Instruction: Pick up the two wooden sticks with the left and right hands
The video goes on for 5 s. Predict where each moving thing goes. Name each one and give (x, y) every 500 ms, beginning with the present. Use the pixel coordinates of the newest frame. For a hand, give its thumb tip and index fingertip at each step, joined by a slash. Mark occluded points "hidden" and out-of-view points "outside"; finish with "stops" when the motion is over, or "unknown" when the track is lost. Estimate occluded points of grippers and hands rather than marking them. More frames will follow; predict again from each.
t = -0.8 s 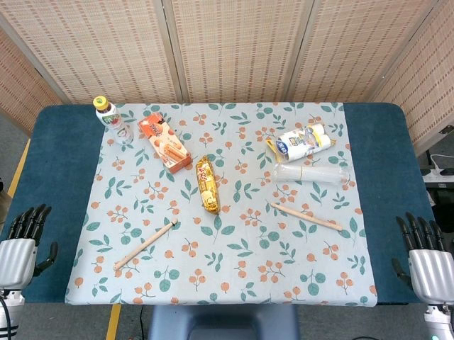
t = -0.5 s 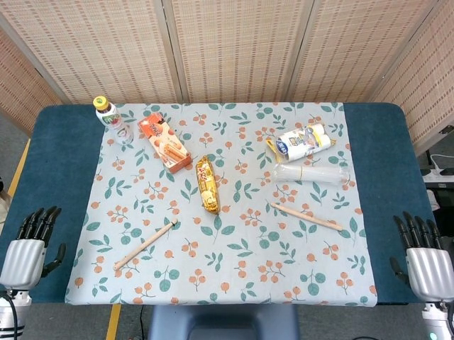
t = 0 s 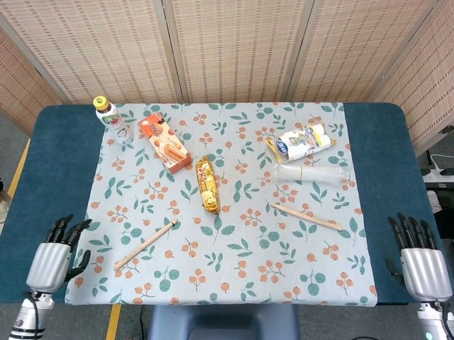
wooden stick: (145, 245) (145, 245) (145, 245) (145, 245) (145, 245) (141, 241) (138, 232) (137, 228) (133, 229) (130, 229) (128, 230)
left robot hand: (88, 251)/(91, 220) (121, 253)/(126, 228) (140, 255)/(146, 234) (137, 256)/(143, 238) (136, 254)/(142, 240) (134, 250)/(138, 237) (131, 242)/(134, 228) (129, 237)/(132, 225) (126, 237)/(129, 225) (123, 238)/(126, 225) (121, 238)/(124, 225)
right robot hand: (387, 259)/(389, 217) (386, 260)/(387, 218) (385, 260)/(386, 219) (384, 261)/(385, 220) (385, 261)/(386, 220) (385, 261)/(387, 220) (380, 251)/(381, 213) (356, 230)/(355, 202) (329, 222)/(328, 203) (319, 222)/(319, 208) (317, 223)/(316, 211)

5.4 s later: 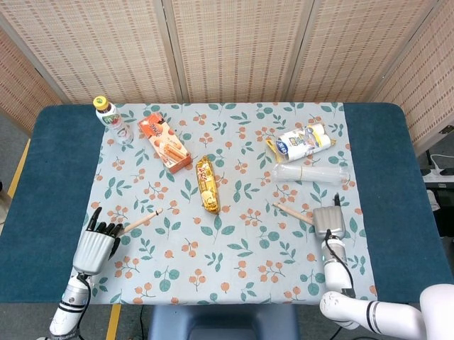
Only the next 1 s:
wooden stick: (125, 230) (121, 227) (113, 222)
left robot hand: (119, 238)/(121, 225) (115, 236)/(117, 222) (107, 232)/(109, 218)

